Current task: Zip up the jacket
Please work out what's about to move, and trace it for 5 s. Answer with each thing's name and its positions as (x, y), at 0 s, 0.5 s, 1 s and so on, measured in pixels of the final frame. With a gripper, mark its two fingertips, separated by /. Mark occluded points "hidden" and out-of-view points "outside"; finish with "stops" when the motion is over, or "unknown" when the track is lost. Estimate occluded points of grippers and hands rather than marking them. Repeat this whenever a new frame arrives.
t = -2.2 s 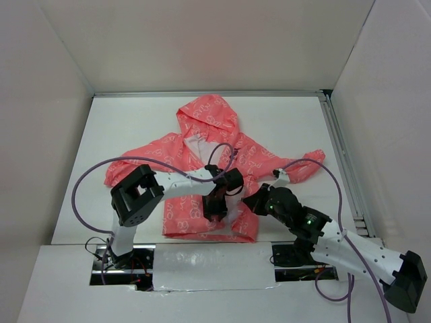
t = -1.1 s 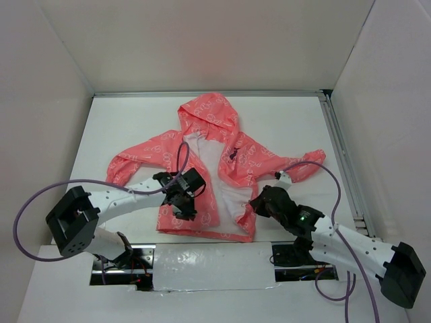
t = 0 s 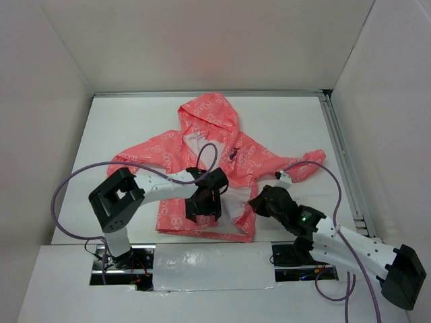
robot's left gripper: (196, 220)/(215, 219) (202, 219)/(209, 219) (188, 204)/(189, 204) (199, 207)/(199, 207) (205, 223)/(205, 223) (204, 222)/(211, 222) (206, 223)/(206, 223) (209, 195)/(209, 195) (202, 192)/(202, 192) stops
robot's right gripper: (251, 202)/(251, 202) (252, 202)/(252, 202) (262, 204)/(262, 204) (244, 200)/(244, 200) (237, 207)/(237, 207) (239, 205)/(239, 205) (239, 206)/(239, 206) (224, 200)/(224, 200) (217, 204)/(217, 204) stops

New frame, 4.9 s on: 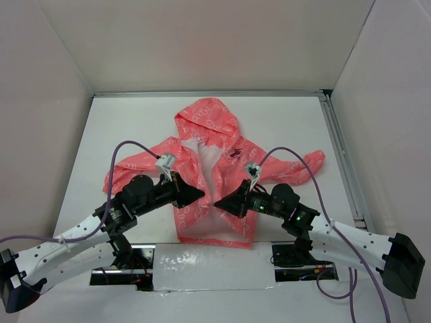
robot's left gripper: (204, 192)/(204, 192) (205, 191)/(205, 191) (204, 193)/(204, 193) (204, 192)/(204, 192) (204, 192)/(204, 192) (205, 191)/(205, 191) (205, 192)/(205, 192) (206, 194)/(206, 194) (206, 197)/(206, 197) (208, 203)/(208, 203) (206, 197)/(211, 206)

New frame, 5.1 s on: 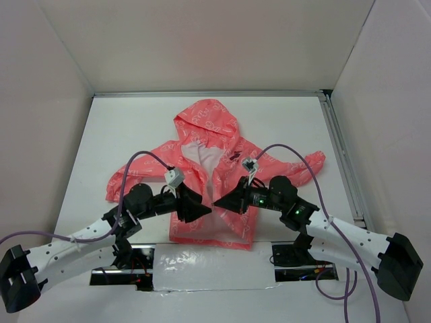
robot's left gripper: (207, 199)/(211, 209) (208, 201)/(211, 209) (210, 203)/(211, 205) (211, 204)/(211, 204) (212, 206)/(212, 206) (210, 206)/(210, 206) (212, 202)/(212, 202) (209, 194)/(209, 194) stops
robot's right gripper: (215, 202)/(215, 202) (215, 200)/(215, 200) (214, 201)/(214, 201) (214, 201)/(214, 201) (215, 200)/(215, 200) (212, 199)/(213, 199) (212, 199)/(227, 191) (214, 205)/(228, 197) (205, 209)/(215, 200) (203, 204)/(213, 196) (202, 204)/(211, 198)

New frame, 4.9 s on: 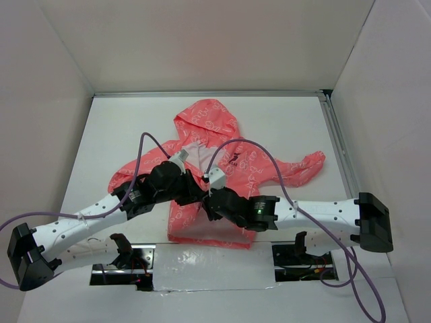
robot's left gripper: (208, 196)/(208, 196) (208, 194)/(209, 194) (208, 194)/(208, 194) (209, 196)/(209, 196) (210, 200)/(210, 200) (209, 210)/(209, 210) (206, 215)/(206, 215) (208, 214)/(208, 214) (193, 202)/(212, 212) (192, 188)/(207, 204) (204, 194)/(213, 210)
robot's right gripper: (203, 205)/(212, 199) (204, 200)/(212, 196) (211, 197)/(211, 197) (212, 200)/(212, 200) (214, 199)/(214, 199) (213, 209)/(213, 209) (213, 213)/(213, 213) (214, 210)/(214, 210) (214, 206)/(214, 206) (214, 207)/(214, 207) (216, 203)/(216, 203)

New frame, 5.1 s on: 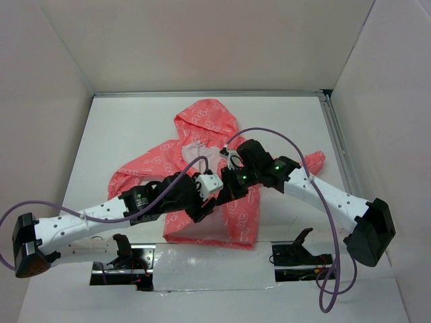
pink hooded jacket: (213, 174) (213, 174) (213, 174) (213, 174) (213, 174) (213, 174) (213, 174) (213, 174) (214, 174) (218, 174) (221, 169)
robot's left gripper: (205, 194)/(213, 210) (211, 192)/(216, 202) (215, 194)/(216, 196) (209, 188)/(217, 204) (209, 186)/(217, 201) (213, 183)/(218, 193) (217, 190)/(217, 190) (215, 190)/(215, 190) (210, 195)/(210, 195) (210, 214)/(210, 214) (208, 213)/(208, 213)
robot's right gripper: (217, 203)/(217, 203) (217, 204)/(217, 204) (218, 201)/(218, 201) (221, 194)/(221, 194) (221, 194)/(221, 194) (221, 193)/(221, 193) (221, 193)/(221, 193) (223, 189)/(223, 189) (222, 173)/(222, 173) (228, 135)/(228, 135) (230, 126)/(230, 126)

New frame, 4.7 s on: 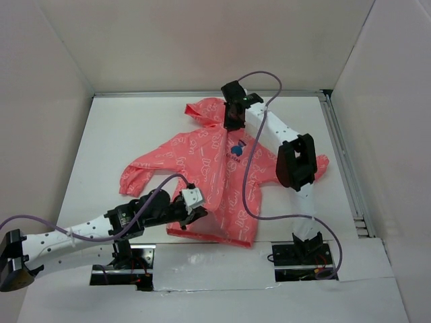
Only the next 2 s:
pink hooded jacket: (220, 172) (221, 167) (224, 153) (225, 149) (225, 149)
robot's left gripper: (208, 214)/(208, 214) (207, 210)/(208, 212) (197, 214)/(211, 229) (186, 184)/(206, 189) (148, 164)/(166, 159)
robot's right gripper: (230, 129)/(230, 129) (233, 124)/(233, 124) (257, 83)/(278, 91) (289, 128)/(309, 141) (308, 143)/(326, 160)

